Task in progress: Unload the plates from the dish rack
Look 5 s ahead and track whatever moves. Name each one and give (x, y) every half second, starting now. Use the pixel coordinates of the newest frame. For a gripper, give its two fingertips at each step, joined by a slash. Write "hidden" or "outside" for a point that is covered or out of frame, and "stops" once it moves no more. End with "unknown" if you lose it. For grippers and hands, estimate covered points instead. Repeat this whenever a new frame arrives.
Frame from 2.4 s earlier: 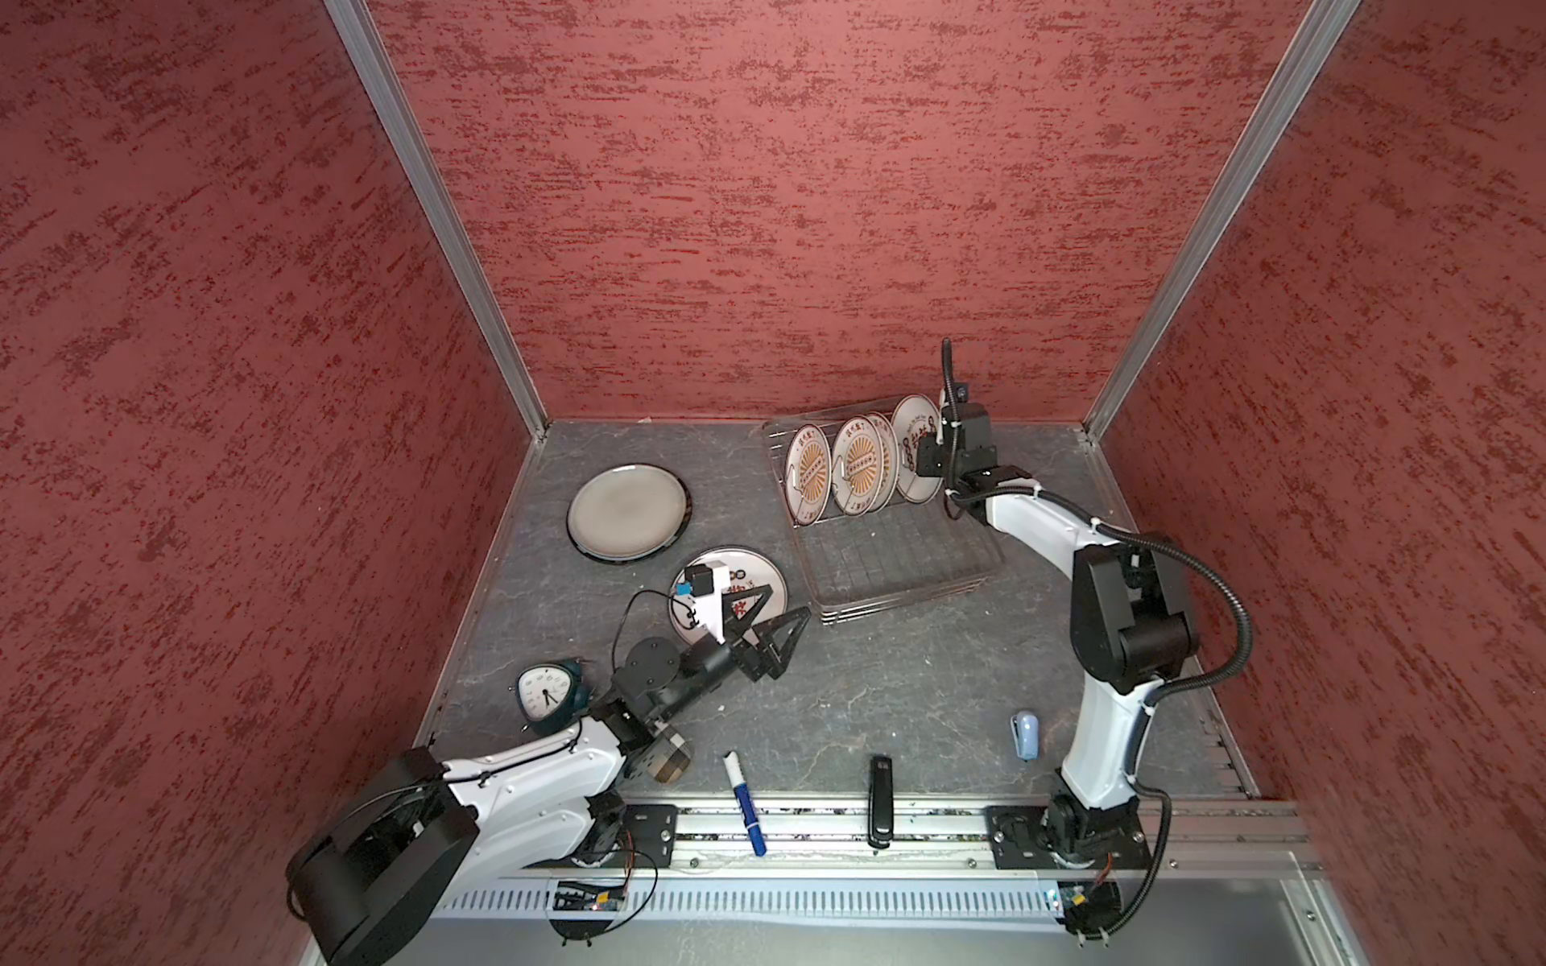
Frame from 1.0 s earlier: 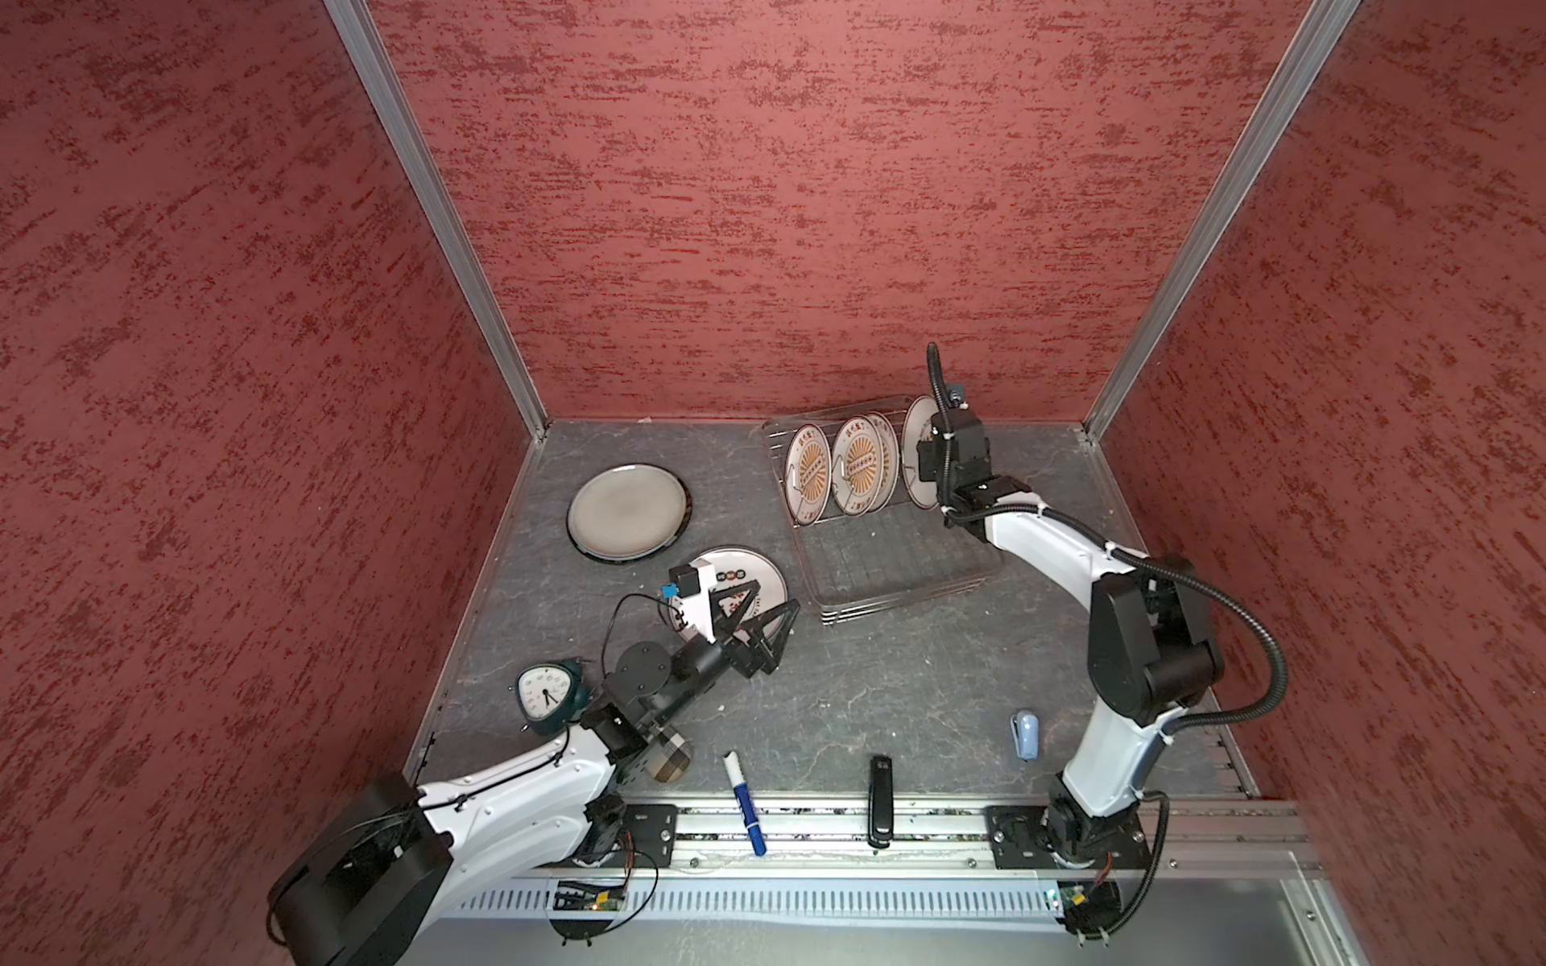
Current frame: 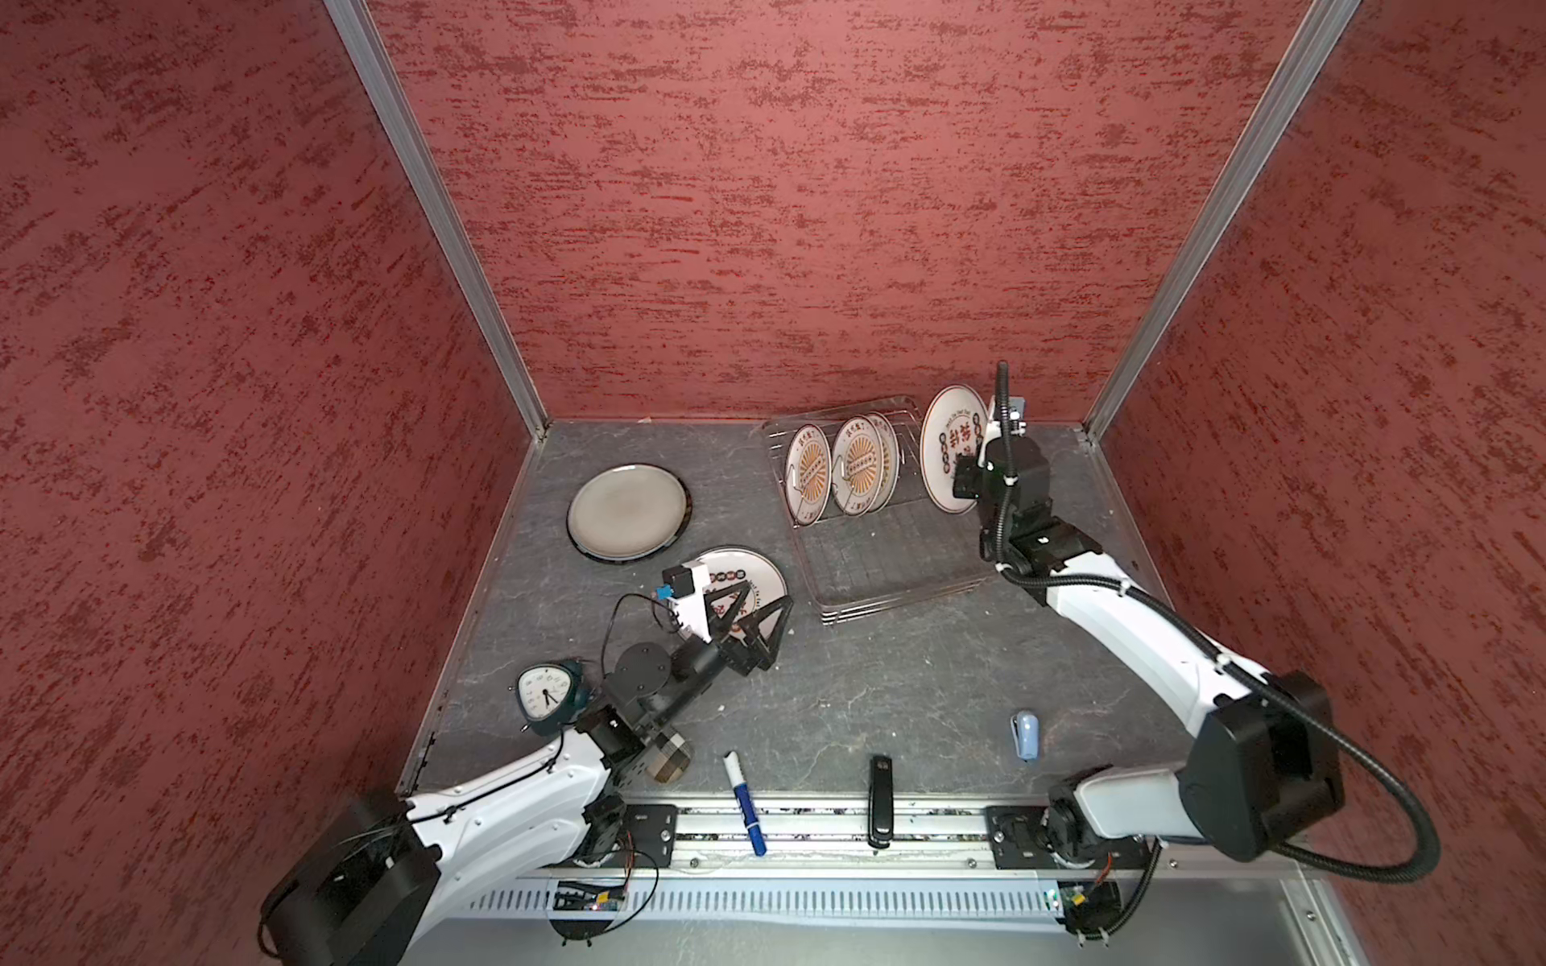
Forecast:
white plate with red characters: (954, 449) (957, 466) (894, 519) (865, 551) (829, 572) (821, 578) (820, 580) (815, 580) (766, 571) (724, 580) (713, 593)
robot's left gripper: (750, 585)/(790, 601) (750, 586)/(788, 600) (765, 594)/(795, 616) (778, 598)/(805, 621) (785, 602)/(799, 614) (783, 603)/(786, 604) (784, 607)/(787, 608) (782, 607)/(785, 608) (739, 599)/(741, 598) (703, 615)/(705, 613) (695, 628)/(697, 625)
robot's right gripper: (983, 441)/(988, 442) (989, 466)/(994, 466) (934, 513)/(937, 512) (907, 539)/(909, 538) (871, 557)/(873, 555) (861, 559)/(862, 557) (845, 578)/(853, 561) (838, 587)/(856, 553) (851, 586)/(875, 551) (816, 591)/(849, 556) (776, 591)/(821, 556)

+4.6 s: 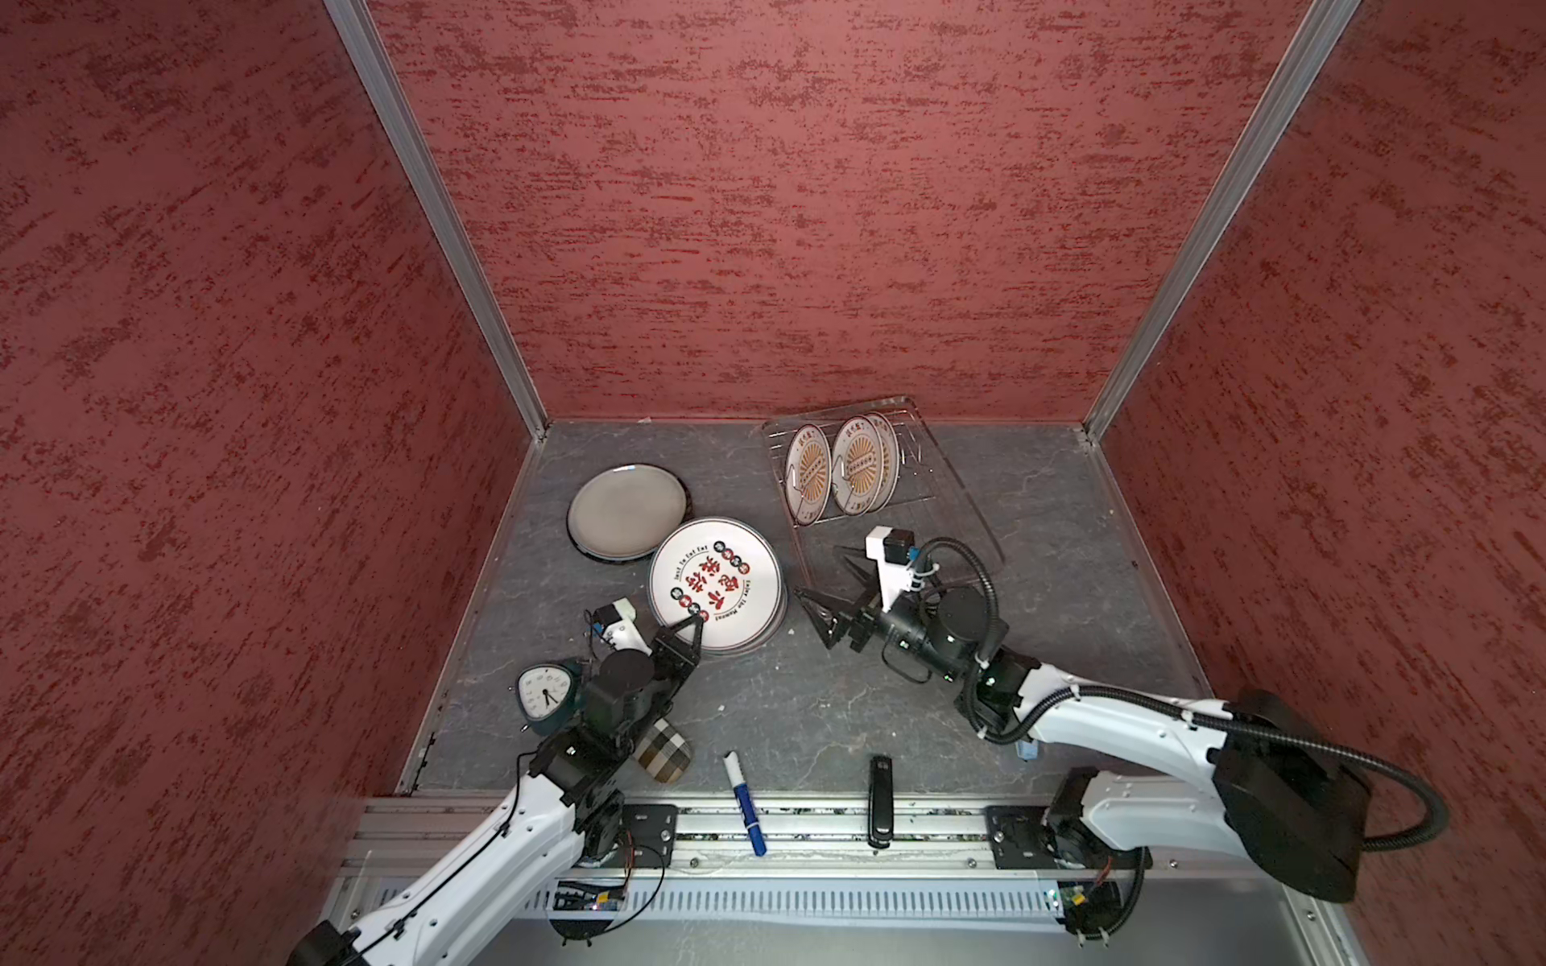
robot's right gripper: (795, 589)/(833, 552) (772, 589)/(817, 554) (769, 595)/(814, 559) (754, 600)/(799, 563) stops

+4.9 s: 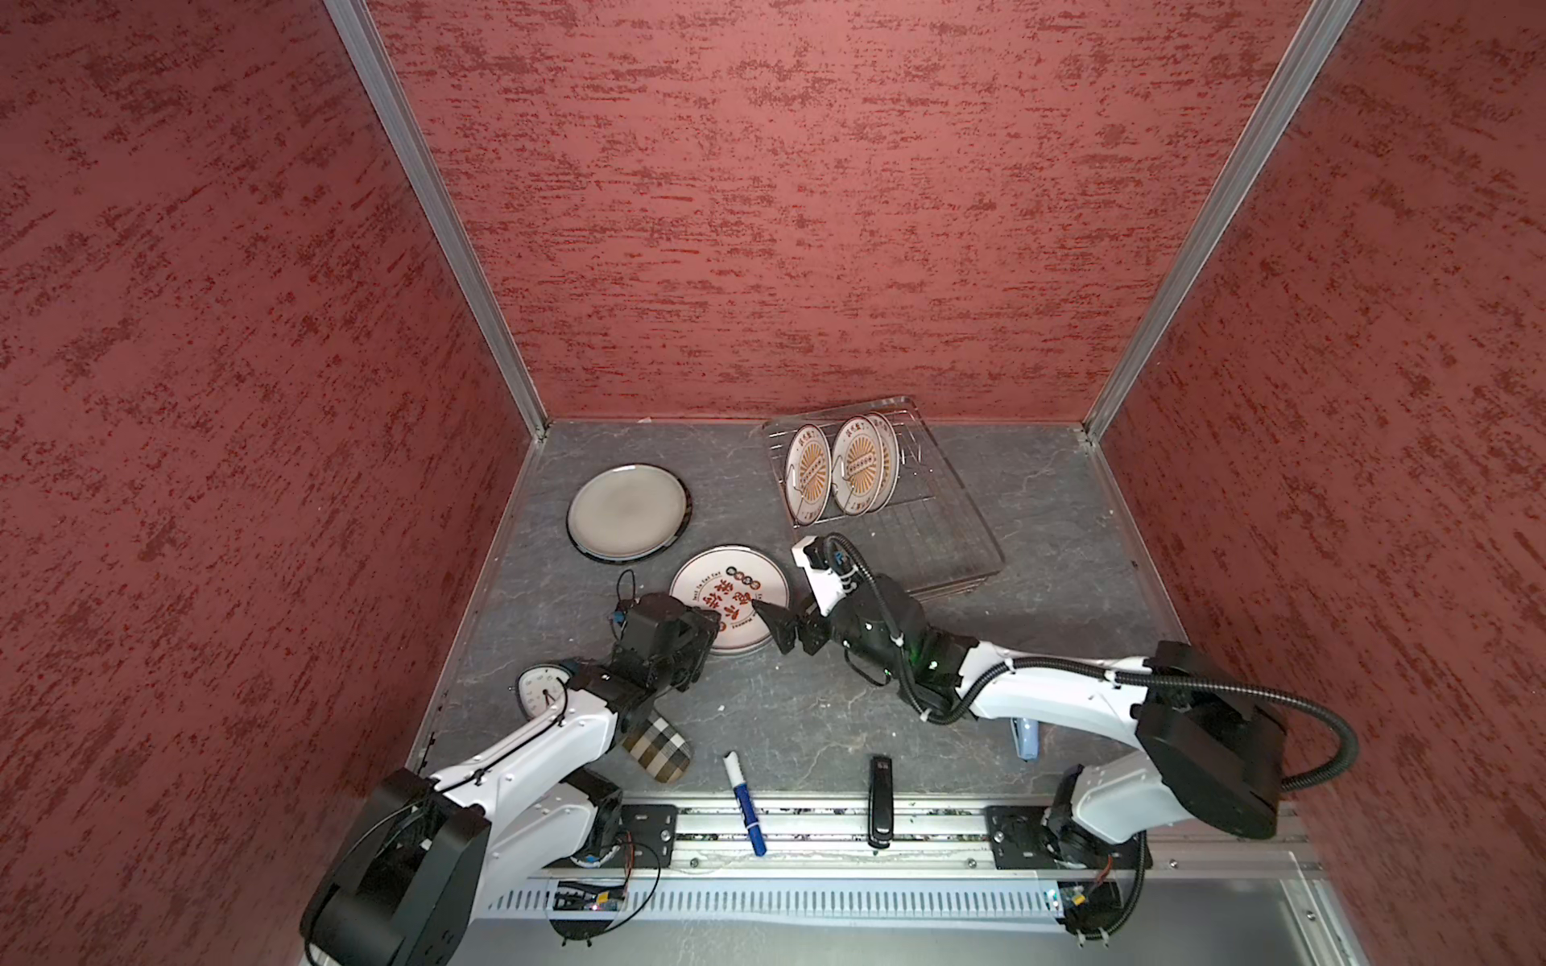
robot's left gripper: (707, 642)/(719, 615) (707, 647)/(719, 619) (705, 647)/(721, 614) (707, 649)/(725, 612) (702, 657)/(721, 618) (706, 657)/(726, 617) (689, 649)/(710, 600) (679, 648)/(704, 603) (702, 602)/(737, 588) (752, 583)/(786, 583) (758, 584)/(792, 583)
robot's right gripper: (753, 604)/(799, 565) (753, 604)/(799, 565) (753, 604)/(799, 564) (754, 603)/(801, 564) (754, 603)/(801, 564) (754, 604)/(801, 564) (764, 597)/(813, 562) (820, 538)/(870, 525) (830, 496)/(877, 490) (818, 469)/(859, 467) (824, 467)/(849, 467)

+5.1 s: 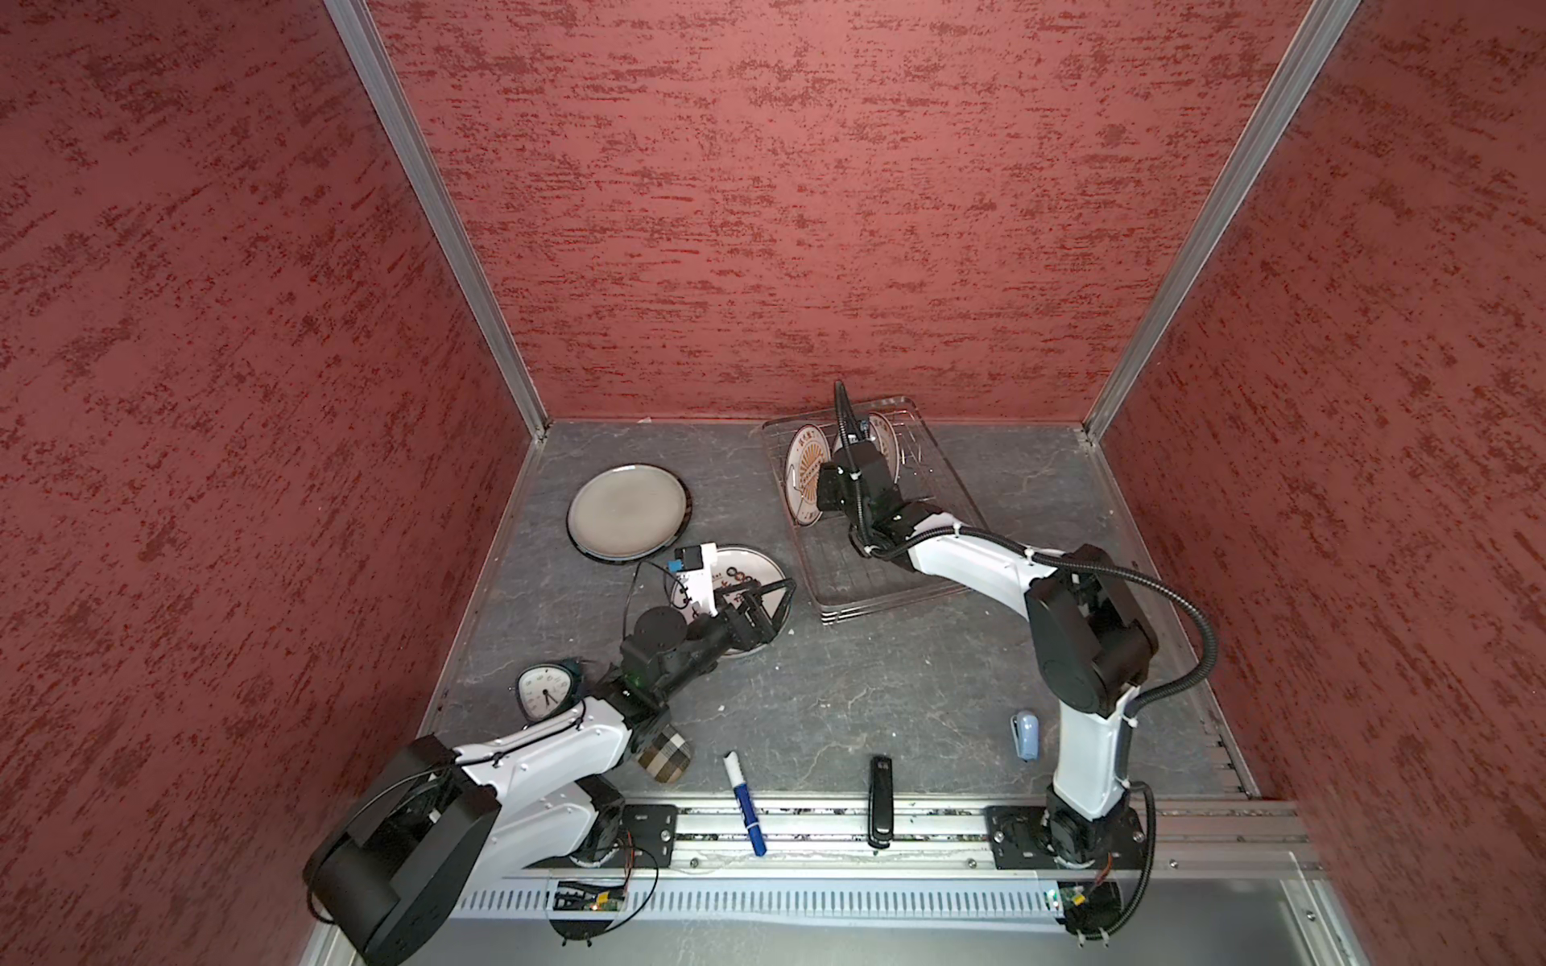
white plate with orange sunburst: (809, 476) (809, 476) (809, 475) (809, 473) (813, 466) (831, 458) (839, 486) (829, 525) (816, 559) (814, 573) (817, 574)
robot's right gripper: (824, 465)/(848, 465) (821, 466)/(838, 466) (822, 466)/(835, 466) (826, 464)/(831, 464) (834, 453)/(838, 452) (861, 451)/(865, 451) (870, 481)/(874, 480) (865, 532)/(867, 531) (851, 561)/(852, 560) stops

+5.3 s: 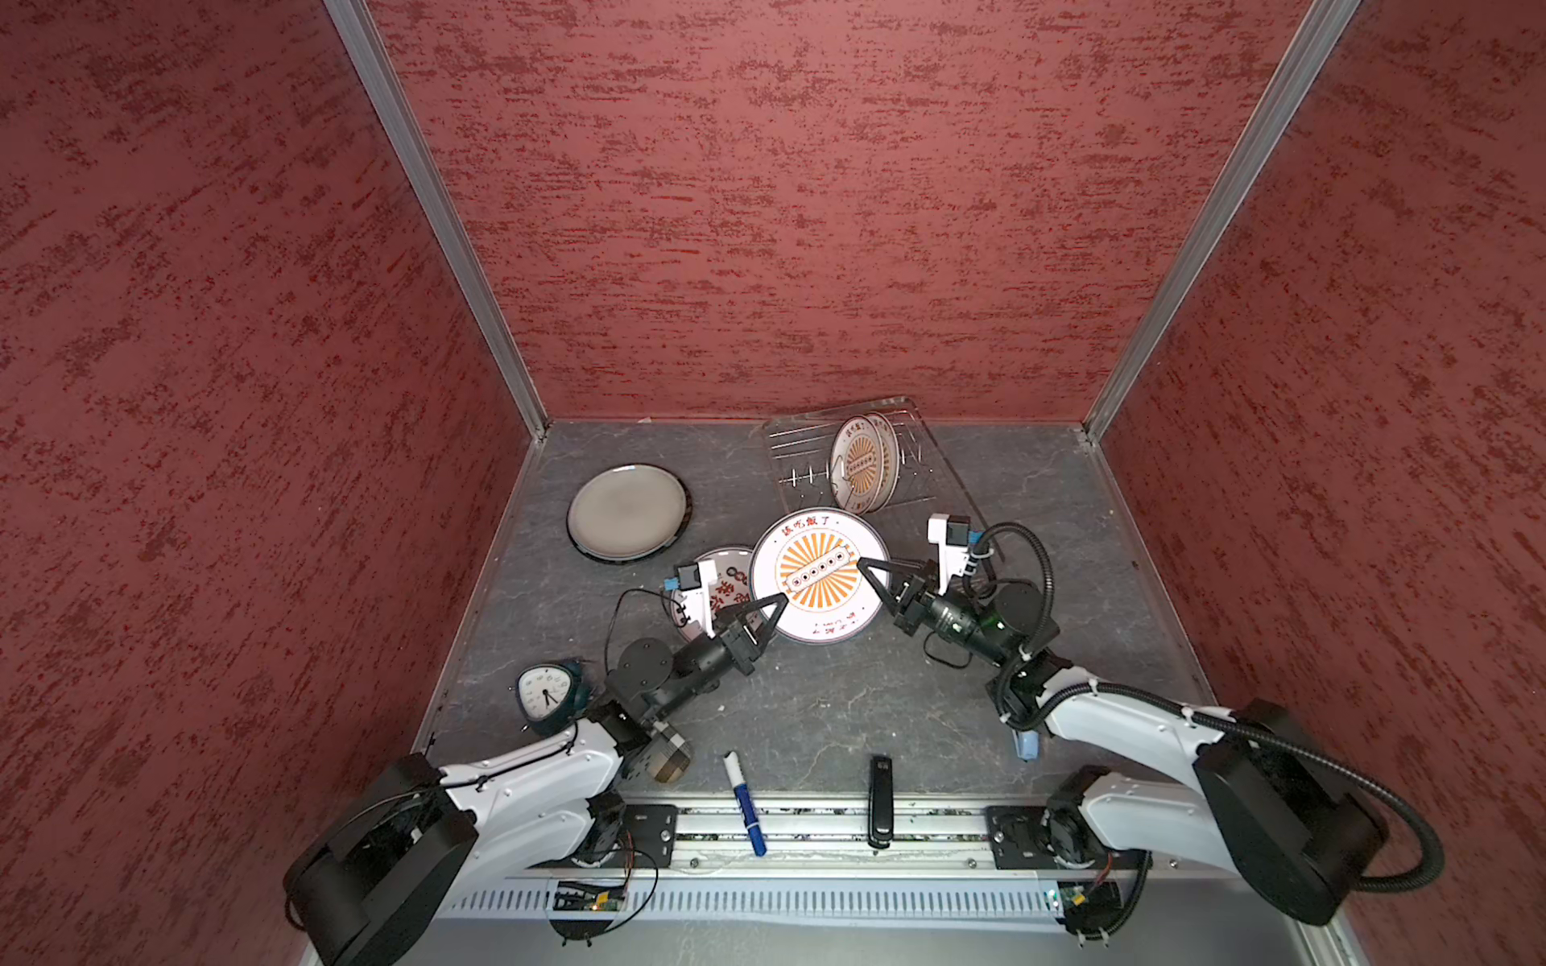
white plate with orange sunburst: (819, 575) (812, 572) (792, 567) (774, 564) (757, 564) (740, 575) (726, 588) (725, 602) stops
robot's left gripper: (784, 598)/(786, 598) (779, 598)/(781, 598) (761, 595)/(763, 595) (737, 590)/(739, 590) (730, 595)/(732, 594) (711, 608)/(713, 607) (705, 621)/(707, 619) (705, 632)/(707, 629) (707, 633)/(708, 630) (707, 633)/(711, 623) (697, 633)/(707, 608)
robot's right gripper: (857, 563)/(860, 560) (842, 580)/(862, 556) (855, 575)/(879, 551) (845, 576)/(877, 551) (794, 582)/(837, 551) (793, 574)/(841, 547) (799, 570)/(847, 545) (765, 578)/(811, 548) (757, 597)/(797, 564) (752, 609)/(791, 574) (751, 609)/(791, 575)

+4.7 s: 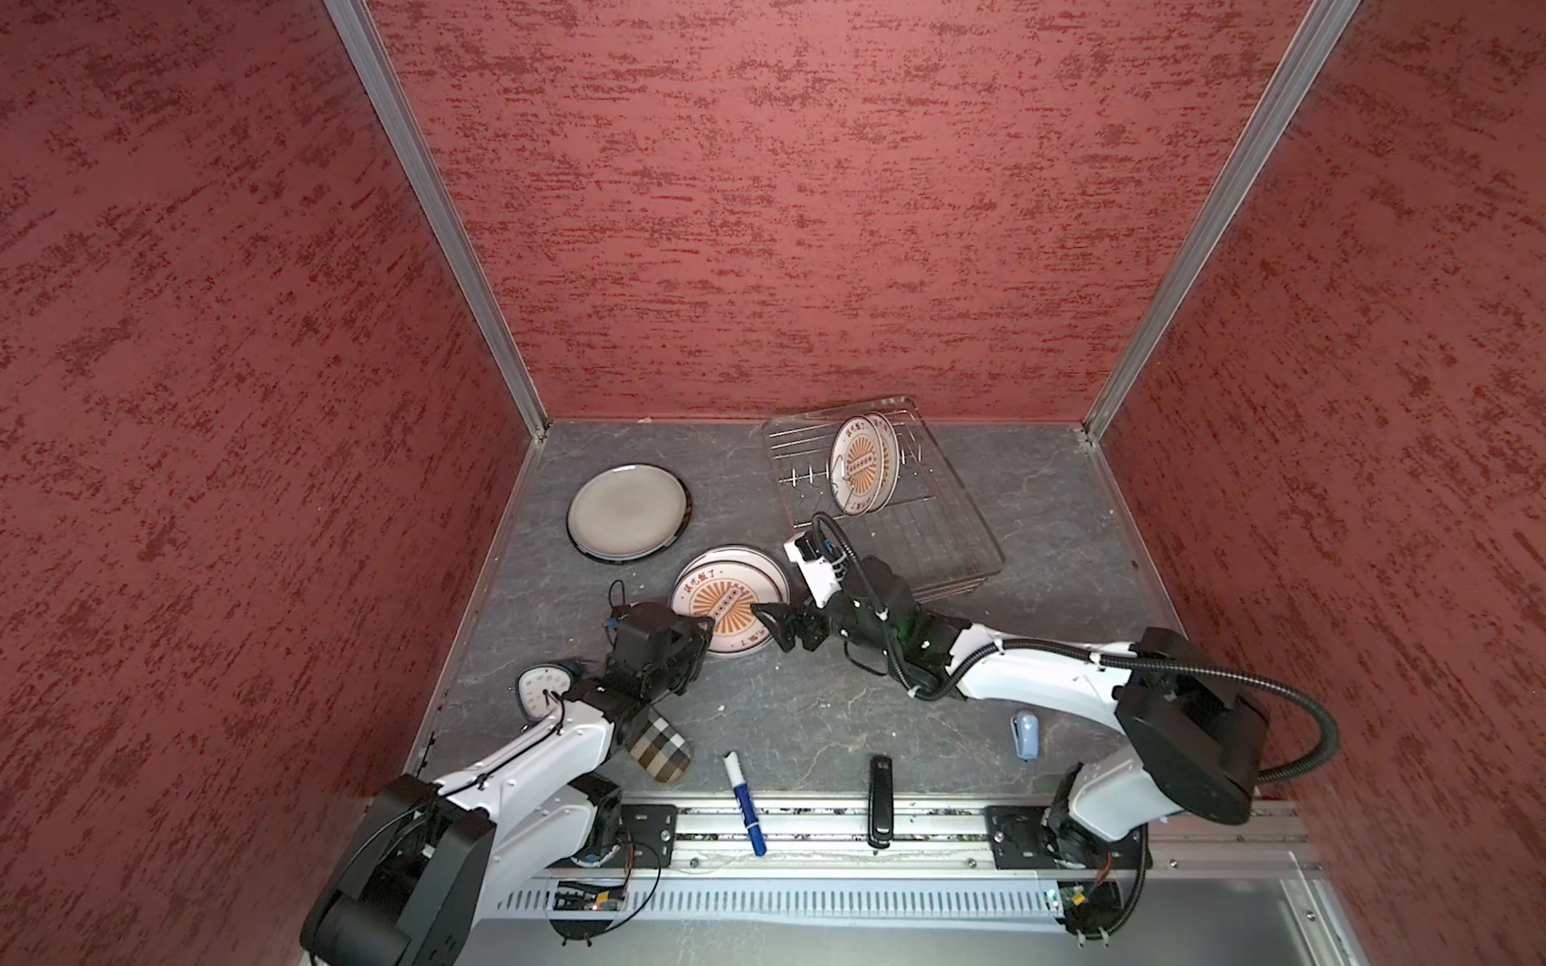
robot's left gripper: (705, 639)/(713, 620) (692, 636)/(703, 610) (682, 632)/(694, 606) (683, 631)/(696, 602) (680, 631)/(695, 601) (676, 635)/(692, 605) (663, 635)/(687, 590) (691, 612)/(724, 583) (753, 587)/(786, 583) (762, 584)/(797, 584) (769, 582)/(804, 581)
robot's right gripper: (751, 610)/(791, 575) (752, 609)/(792, 575) (749, 604)/(789, 570) (750, 604)/(791, 570) (751, 603)/(792, 569) (751, 602)/(793, 568) (761, 591)/(807, 559) (828, 498)/(878, 491) (863, 443)/(894, 444) (869, 445)/(887, 445) (870, 446)/(880, 446)

